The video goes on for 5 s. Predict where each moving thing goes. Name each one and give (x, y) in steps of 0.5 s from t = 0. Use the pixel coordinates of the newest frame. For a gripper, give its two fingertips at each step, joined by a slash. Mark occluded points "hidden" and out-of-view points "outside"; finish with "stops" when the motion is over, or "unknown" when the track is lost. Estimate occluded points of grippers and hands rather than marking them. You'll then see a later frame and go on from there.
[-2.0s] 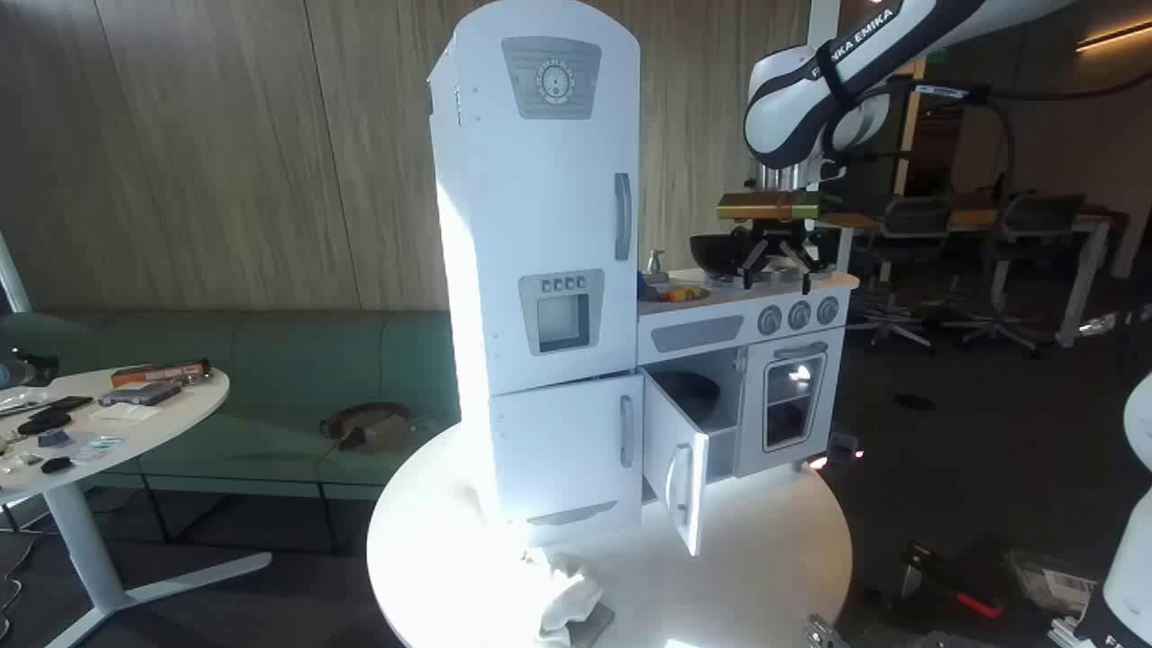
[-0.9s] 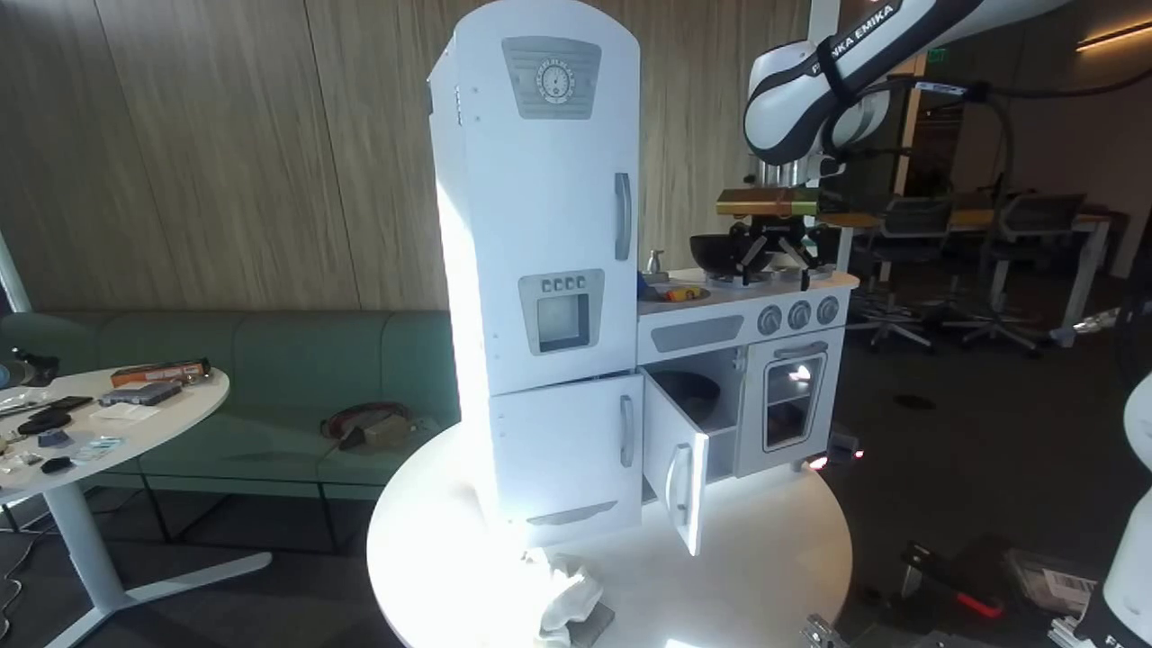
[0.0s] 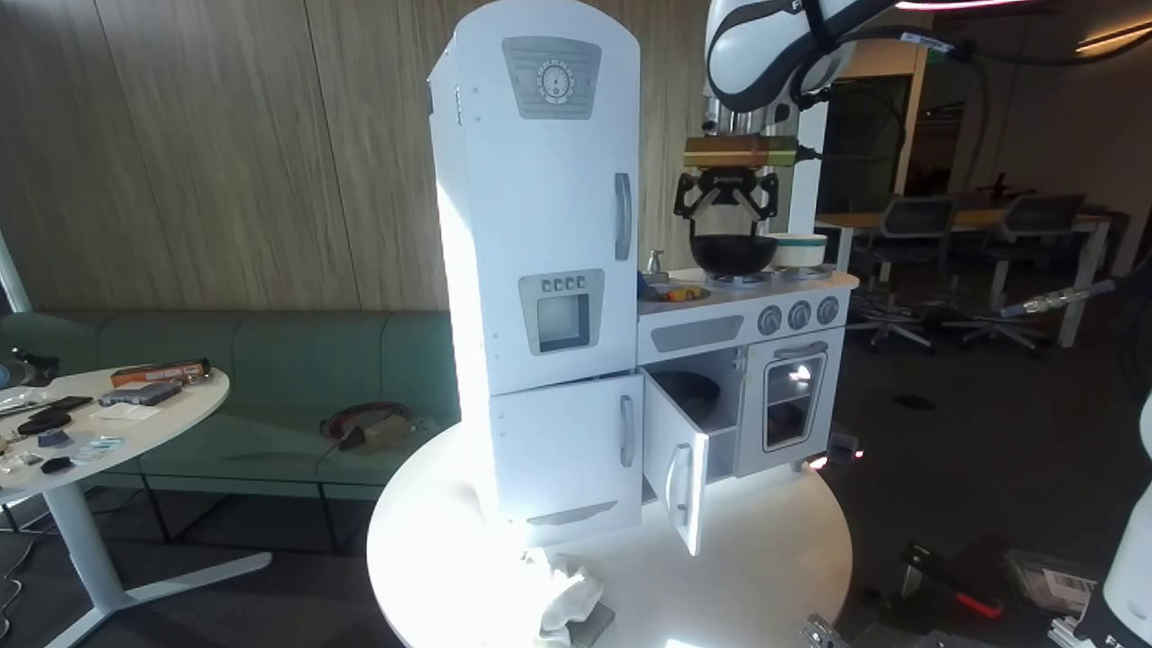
gripper: (751, 240)/(696, 239) (763, 190)/(701, 196) (735, 158)/(682, 163) (735, 159)/(683, 165) (719, 125)/(670, 126) (682, 130)/(638, 118) (695, 125)/(654, 108) (706, 121)/(664, 102) (699, 114)/(656, 98) (701, 91)/(653, 83) (712, 81)/(676, 73)

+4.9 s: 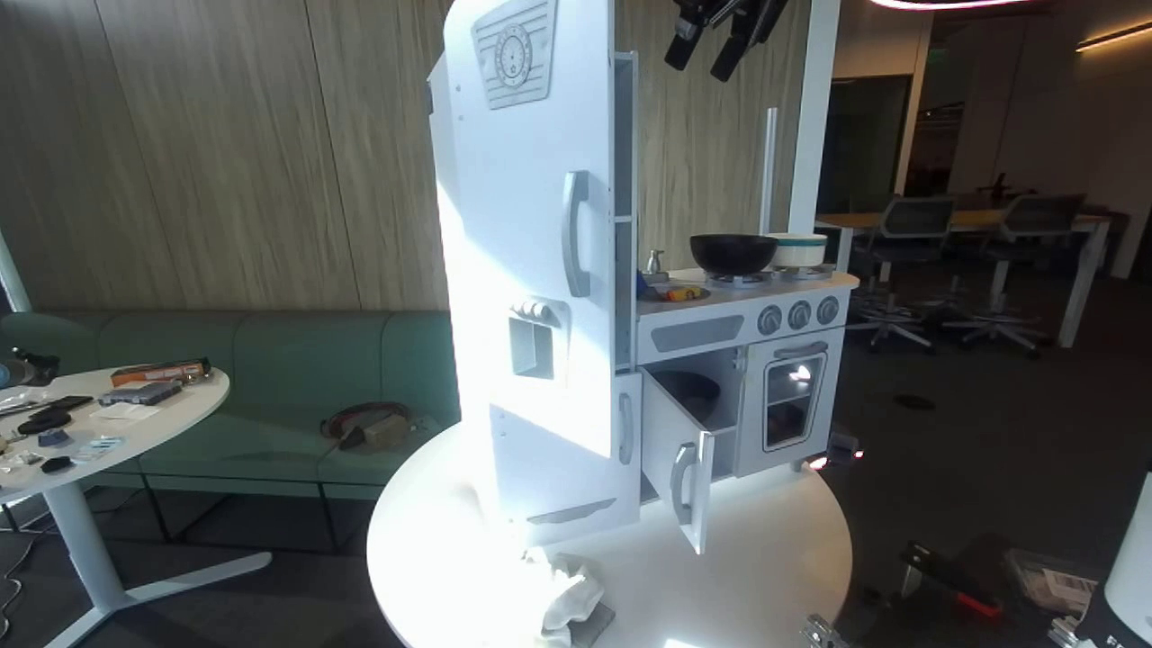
tall white toy fridge door: (535, 209) (520, 211) (506, 214) (487, 216) (405, 221) (357, 218) (344, 214) stops
gripper: (716, 78)/(675, 69) (675, 102)/(648, 101) (652, 110)/(623, 109) (552, 130)/(524, 116) (475, 174)/(449, 164) (477, 198)/(447, 187) (479, 213)/(449, 202) (572, 314)/(543, 331) (619, 358)/(596, 385) (652, 353)/(637, 377) (658, 362)/(646, 387)

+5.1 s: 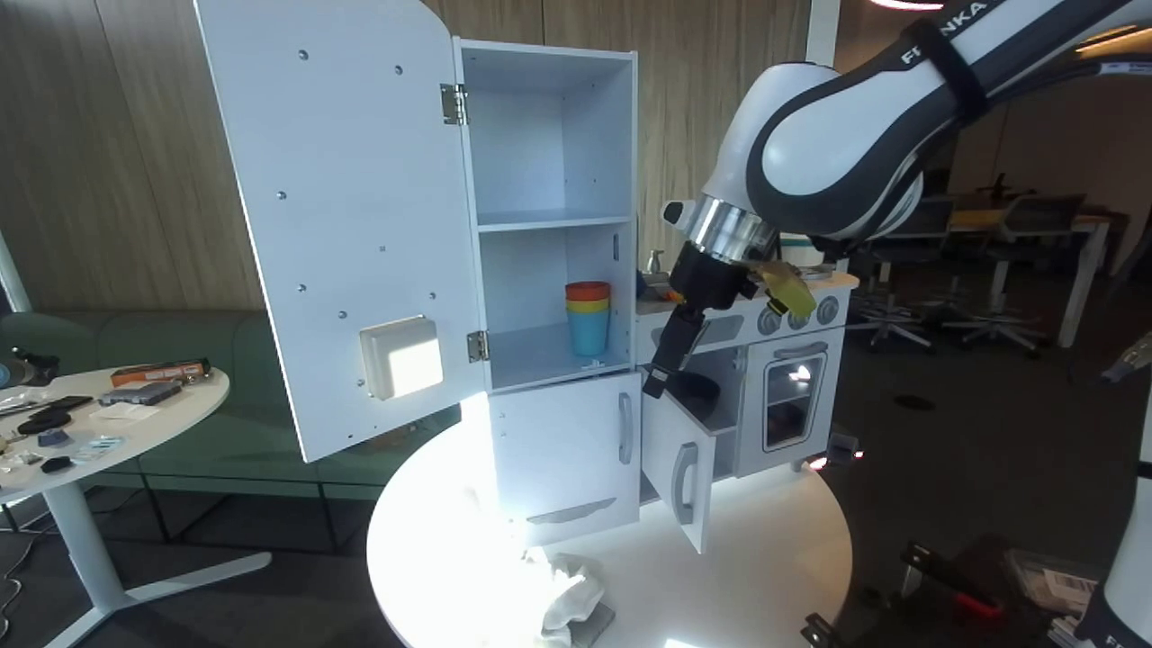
small white cabinet door: (677, 459) (677, 459) (677, 459) (679, 458) (691, 448) (706, 435) stops
gripper: (662, 366)/(650, 392) (669, 359)/(667, 391) (620, 364)/(618, 397) (636, 392)/(627, 420) (672, 406)/(656, 432) (664, 396)/(651, 426) (636, 364)/(630, 398) (615, 359)/(617, 394) (609, 368)/(612, 402) (608, 372)/(610, 407) (619, 391)/(619, 426)

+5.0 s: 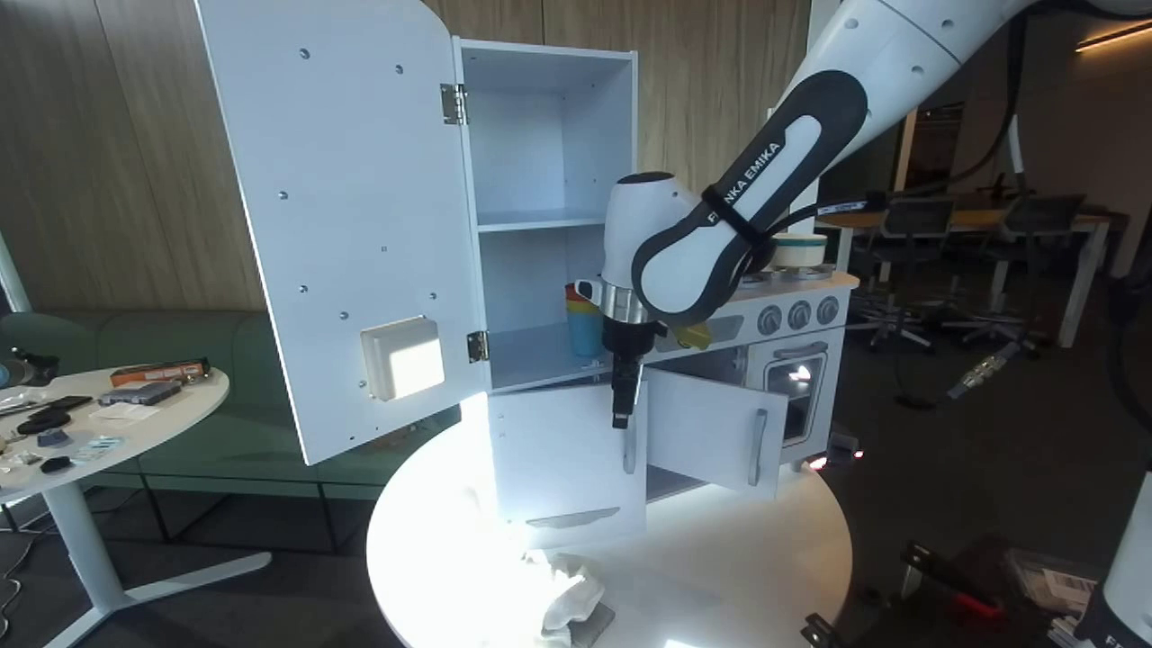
short white toy freezer door: (571, 468) (565, 497) (536, 520) (540, 522) stops
gripper: (619, 391)/(619, 426) (572, 407)/(559, 436) (564, 380)/(549, 405) (602, 315)/(585, 344) (686, 244)/(660, 274) (717, 246)/(693, 279) (702, 272)/(685, 309) (705, 276)/(689, 313) (725, 259)/(712, 297) (703, 251)/(693, 287) (711, 252)/(702, 284)

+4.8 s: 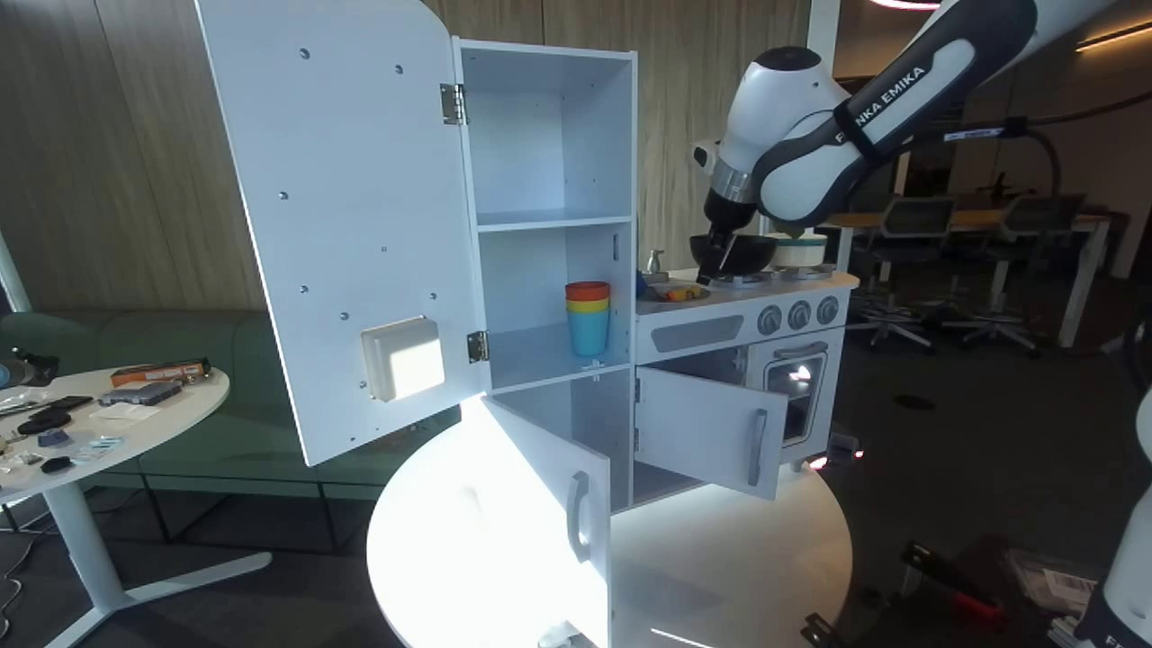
yellow tub with orange lid: (684, 295) (684, 295) (684, 295) (684, 295) (684, 295) (682, 290) (685, 270) (704, 268) (661, 265) (607, 222) (582, 182)
gripper: (711, 248)/(702, 282) (698, 263)/(692, 293) (695, 263)/(694, 290) (686, 278)/(689, 304) (680, 288)/(682, 307) (681, 290)/(682, 302) (684, 262)/(684, 274) (713, 255)/(711, 267) (656, 267)/(655, 283) (604, 210)/(599, 231) (580, 153)/(570, 175)

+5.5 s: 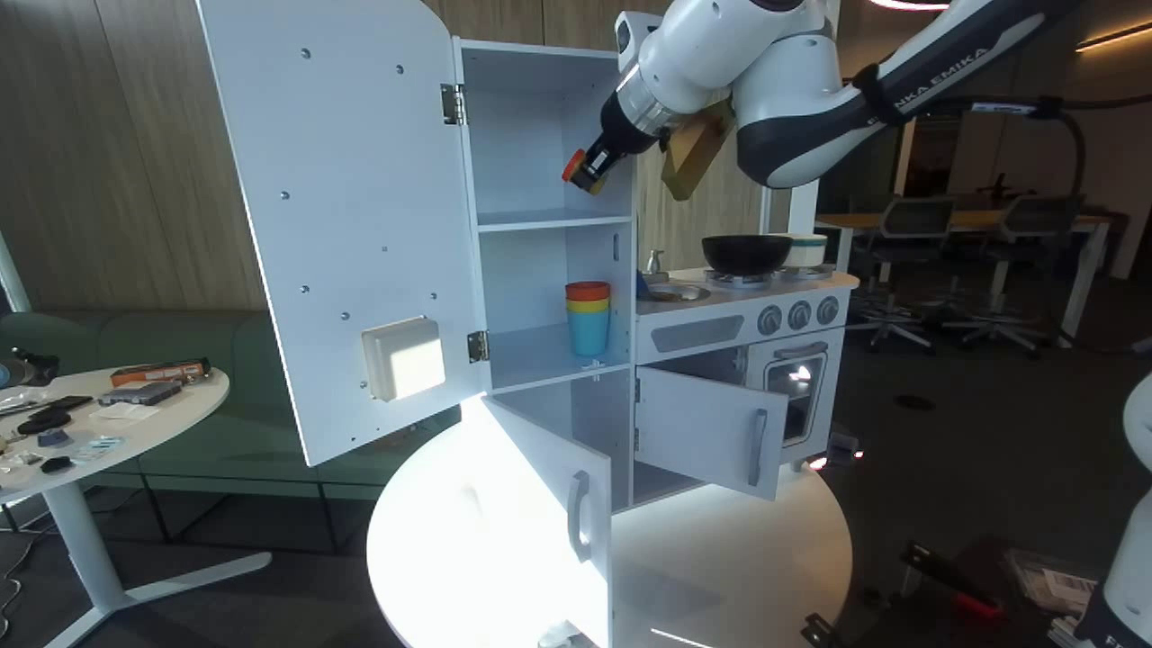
yellow tub with orange lid: (585, 173) (560, 193) (553, 197) (547, 201) stops
gripper: (590, 163)/(576, 181) (565, 186)/(550, 203) (559, 186)/(543, 201) (573, 183)/(540, 212) (570, 171)/(533, 202) (570, 146)/(532, 179) (578, 190)/(544, 224) (605, 157)/(565, 196) (701, 121)/(654, 159) (765, 162)/(718, 191) (778, 195)/(733, 216)

